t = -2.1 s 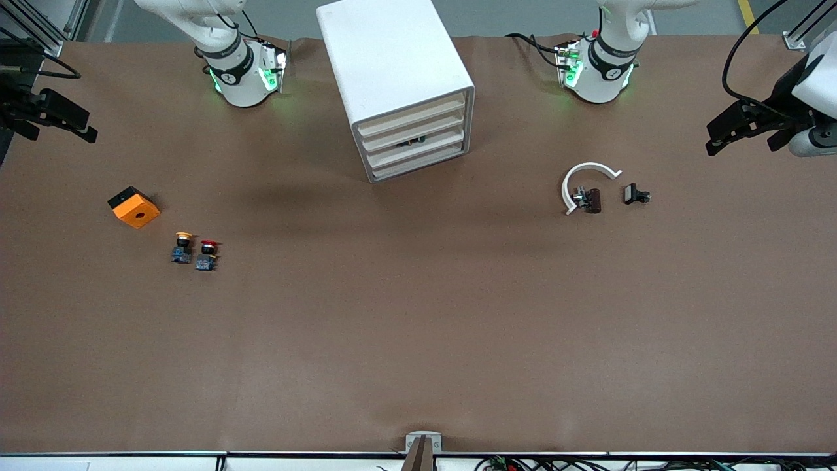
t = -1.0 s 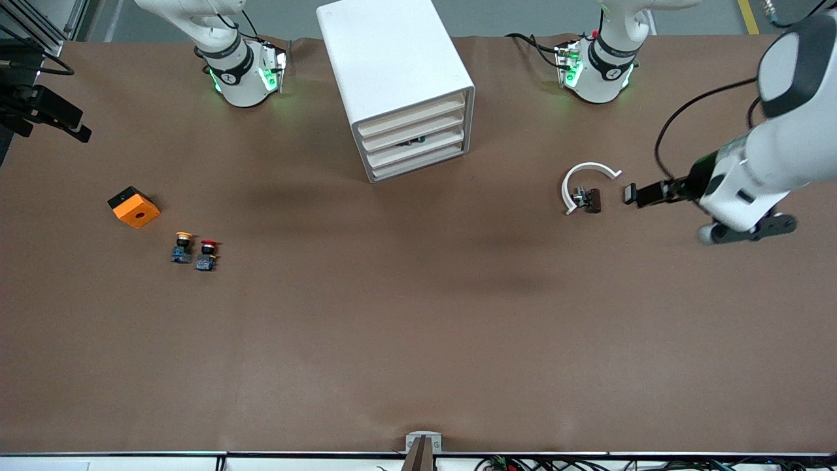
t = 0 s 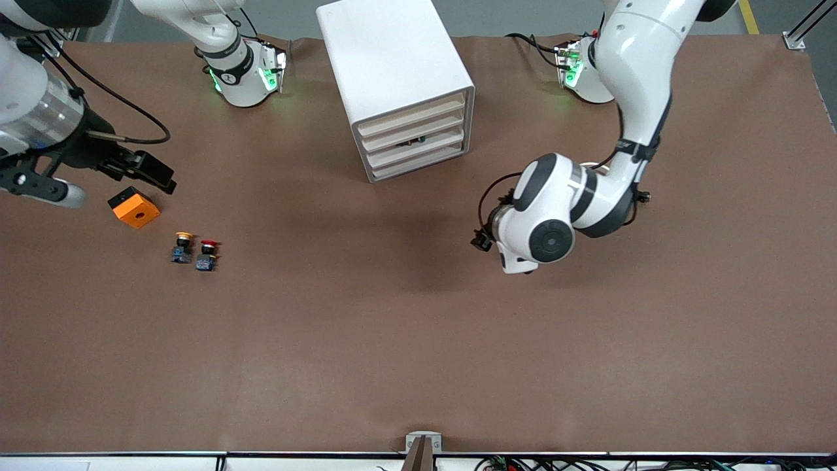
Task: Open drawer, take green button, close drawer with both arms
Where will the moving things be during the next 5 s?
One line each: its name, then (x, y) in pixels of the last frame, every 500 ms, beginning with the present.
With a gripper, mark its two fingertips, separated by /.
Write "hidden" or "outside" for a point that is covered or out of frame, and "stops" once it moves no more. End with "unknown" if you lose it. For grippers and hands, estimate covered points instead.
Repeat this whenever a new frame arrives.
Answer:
green push button: (411, 139) (411, 139) (411, 139) (411, 139) (411, 139) (411, 139) (411, 139) (411, 140) (413, 145) (419, 160) (426, 177)
white drawer: (407, 123) (407, 123) (407, 123) (407, 123) (407, 123) (407, 123) (407, 123) (407, 124) (409, 131) (415, 147) (421, 162)
robot's left gripper: (478, 231)/(500, 202) (448, 221)/(457, 187) (437, 203)/(438, 171) (429, 191)/(430, 160) (425, 181)/(422, 152) (424, 178)/(419, 152) (417, 167)/(413, 148) (414, 155)/(412, 149) (416, 160)/(415, 156) (424, 179)/(423, 175) (431, 195)/(430, 191)
robot's right gripper: (123, 176)/(170, 188) (147, 195)/(192, 207) (150, 199)/(195, 210) (153, 200)/(197, 212) (153, 200)/(197, 212) (153, 201)/(197, 212) (153, 201)/(197, 212) (159, 199)/(204, 211) (214, 183)/(253, 206) (296, 179)/(328, 208) (352, 183)/(378, 213)

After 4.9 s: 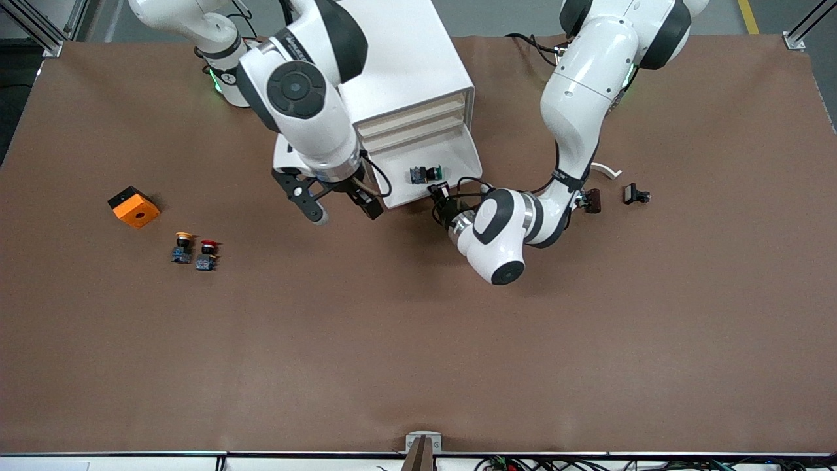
green push button: (426, 174) (427, 185) (428, 187) (428, 187) (428, 187) (428, 187) (428, 187) (423, 188) (394, 196) (329, 217) (264, 238)
robot's left gripper: (430, 192)/(429, 188) (430, 208)/(429, 201) (432, 225)/(426, 197) (449, 242)/(441, 206) (501, 247)/(500, 201) (547, 213)/(577, 177) (591, 179)/(639, 156) (564, 216)/(614, 210) (501, 252)/(543, 252) (452, 255)/(488, 255) (433, 232)/(466, 229)
robot's right gripper: (345, 182)/(372, 213) (375, 182)/(399, 213) (395, 169)/(415, 200) (402, 166)/(419, 196) (407, 169)/(423, 199) (415, 171)/(431, 199) (420, 181)/(428, 195) (422, 179)/(430, 194) (379, 181)/(391, 197) (277, 210)/(297, 218) (231, 248)/(252, 247)

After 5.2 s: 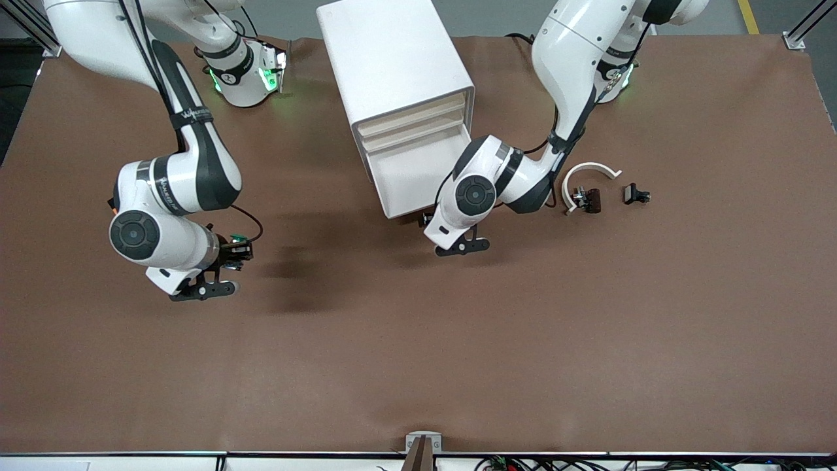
green push button: (237, 247) (232, 254) (229, 260) stops
white drawer: (424, 171) (419, 158) (414, 144) (408, 129) stops
robot's left gripper: (428, 223)/(461, 218) (427, 204)/(460, 197) (422, 182)/(454, 176) (414, 170)/(446, 165) (406, 161)/(438, 155) (405, 161)/(437, 155) (420, 199)/(452, 188) (497, 233)/(532, 217) (613, 259)/(650, 235) (656, 240)/(699, 217) (695, 205)/(745, 189)
robot's right gripper: (226, 258)/(246, 256) (216, 268)/(235, 264) (215, 271)/(232, 266) (219, 271)/(236, 267) (215, 272)/(240, 266) (202, 268)/(237, 264) (173, 242)/(214, 242) (118, 187)/(165, 187) (76, 167)/(127, 170) (55, 151)/(108, 155) (48, 142)/(103, 145)

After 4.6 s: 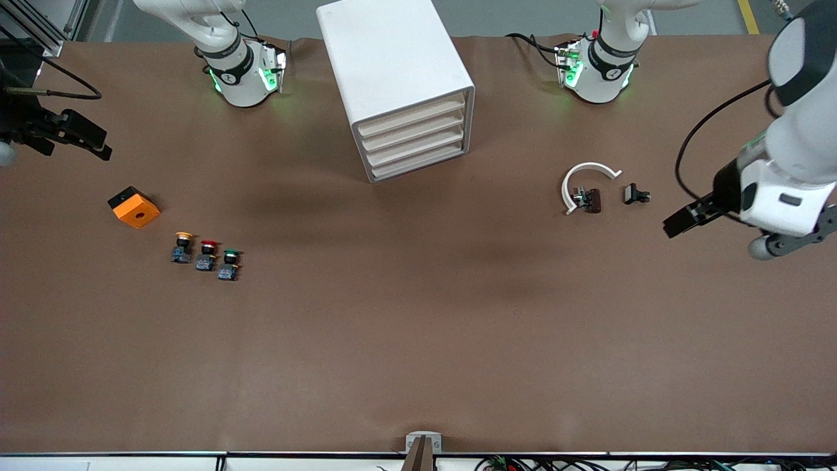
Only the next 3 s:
robot's left gripper: (670, 231)/(714, 210) (701, 198)/(754, 185) (734, 175)/(792, 166) (729, 160)/(788, 153) (722, 157)/(781, 155) (732, 154)/(792, 155) (727, 157)/(786, 153)
robot's right gripper: (54, 151)/(108, 156) (46, 141)/(101, 143) (47, 142)/(102, 144) (39, 141)/(95, 144) stops

